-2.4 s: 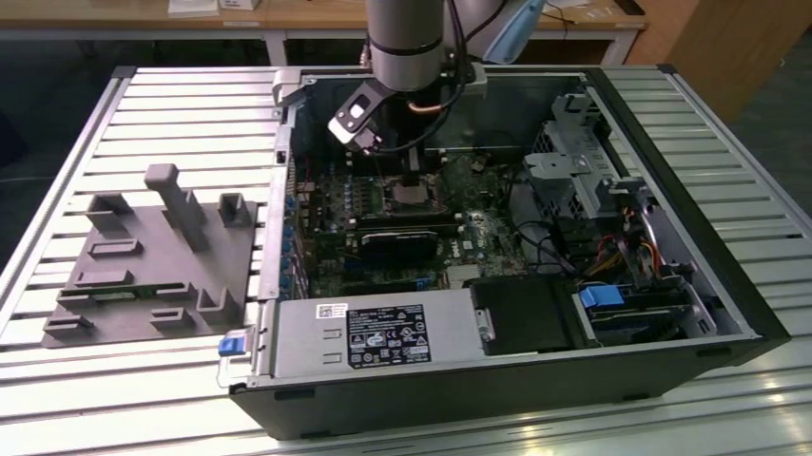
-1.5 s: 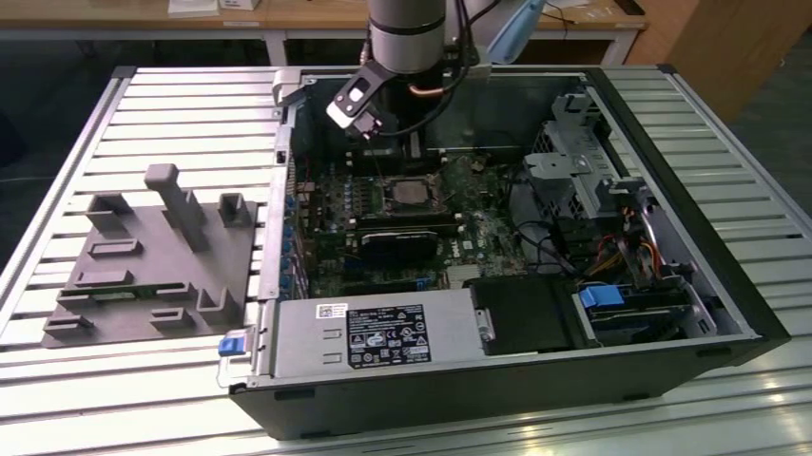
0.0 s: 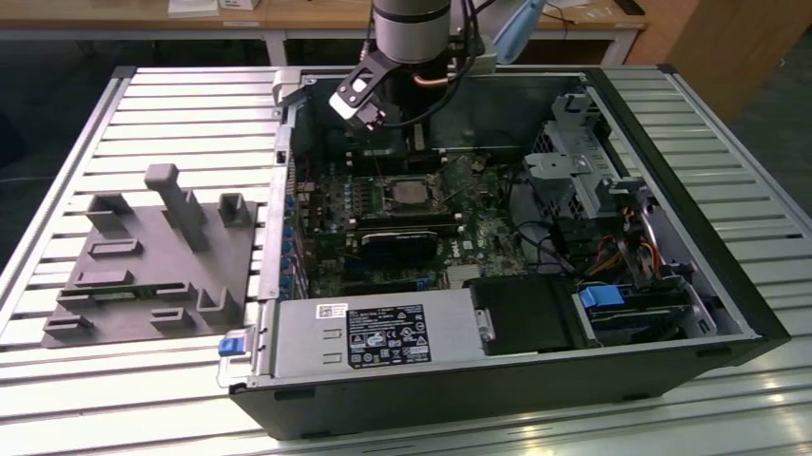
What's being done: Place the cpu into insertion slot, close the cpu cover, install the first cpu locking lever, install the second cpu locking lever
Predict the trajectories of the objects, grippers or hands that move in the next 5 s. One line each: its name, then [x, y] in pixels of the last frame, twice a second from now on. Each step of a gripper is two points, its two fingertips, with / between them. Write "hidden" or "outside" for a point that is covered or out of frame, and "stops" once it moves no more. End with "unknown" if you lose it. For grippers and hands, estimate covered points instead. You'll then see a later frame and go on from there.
gripper: [417, 169]/[417, 168] [417, 168]/[417, 168] [417, 168]/[417, 168] [418, 167]/[418, 166] [418, 164]/[418, 163] [418, 162]/[418, 162] [422, 162]/[422, 162] [431, 162]/[431, 162] [444, 161]/[444, 161] [458, 161]/[458, 161] [471, 161]/[471, 160]

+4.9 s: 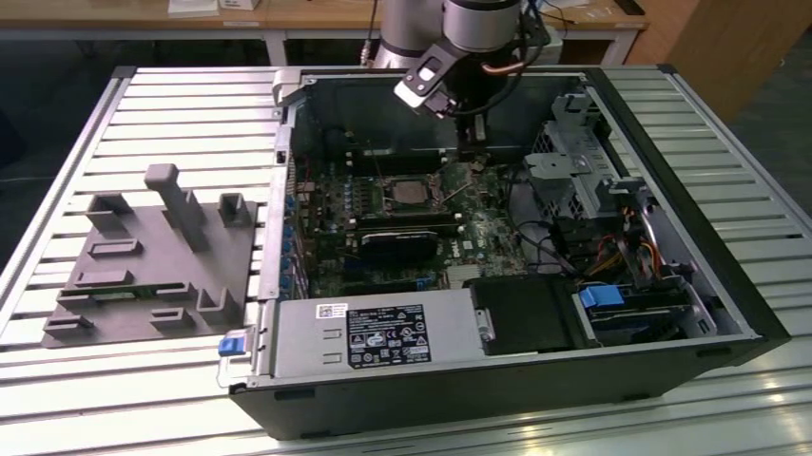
gripper: [469, 161]/[469, 160] [479, 160]/[479, 160] [485, 161]/[485, 161] [486, 164]/[486, 164] [485, 169]/[485, 168] [484, 171]/[484, 171] [484, 171]/[484, 171] [480, 172]/[480, 171] [476, 172]/[476, 172] [473, 172]/[473, 172] [464, 173]/[464, 172]

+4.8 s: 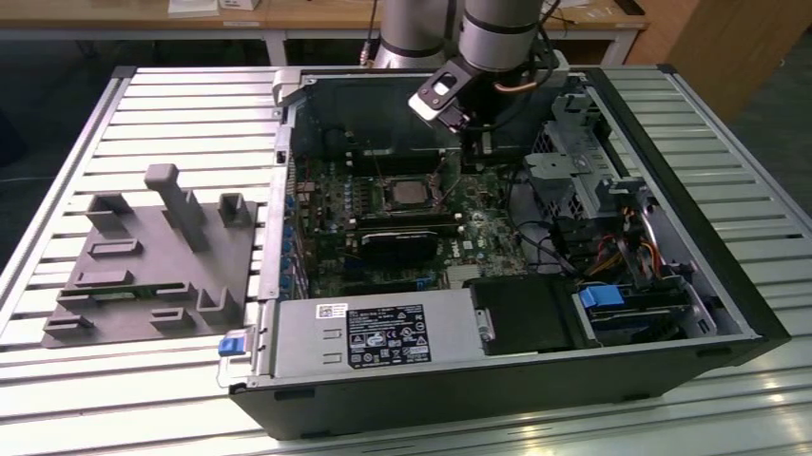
metal CPU locking lever: [449, 190] [445, 189] [441, 188] [436, 187] [434, 187] [431, 188] [429, 189] stops
gripper: [468, 172]/[468, 172] [458, 173]/[458, 172] [447, 173]/[447, 173] [441, 173]/[441, 173] [434, 174]/[434, 173] [427, 174]/[427, 174] [423, 176]/[423, 175] [420, 178]/[420, 178] [418, 181]/[418, 181] stops

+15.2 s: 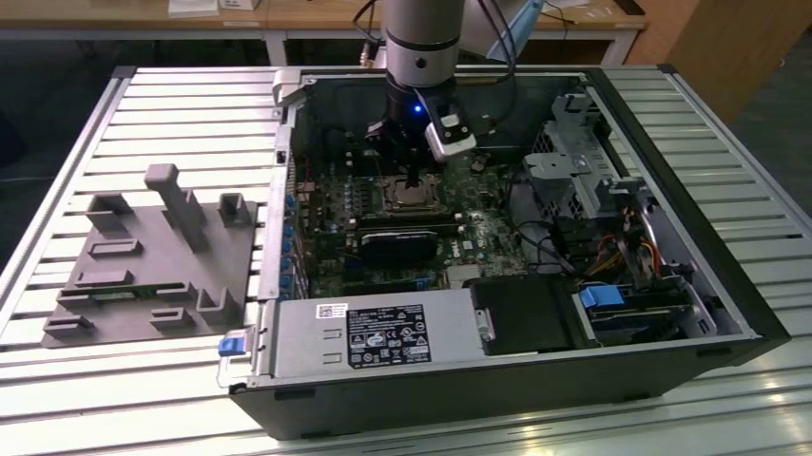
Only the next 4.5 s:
gripper: [415, 182]/[414, 182] [415, 182]/[414, 182] [415, 182]/[414, 182] [415, 182]/[414, 182] [415, 178]/[415, 178] [416, 173]/[415, 173] [416, 170]/[416, 170] [415, 170]/[414, 170] [406, 170]/[406, 170] [397, 171]/[396, 171]

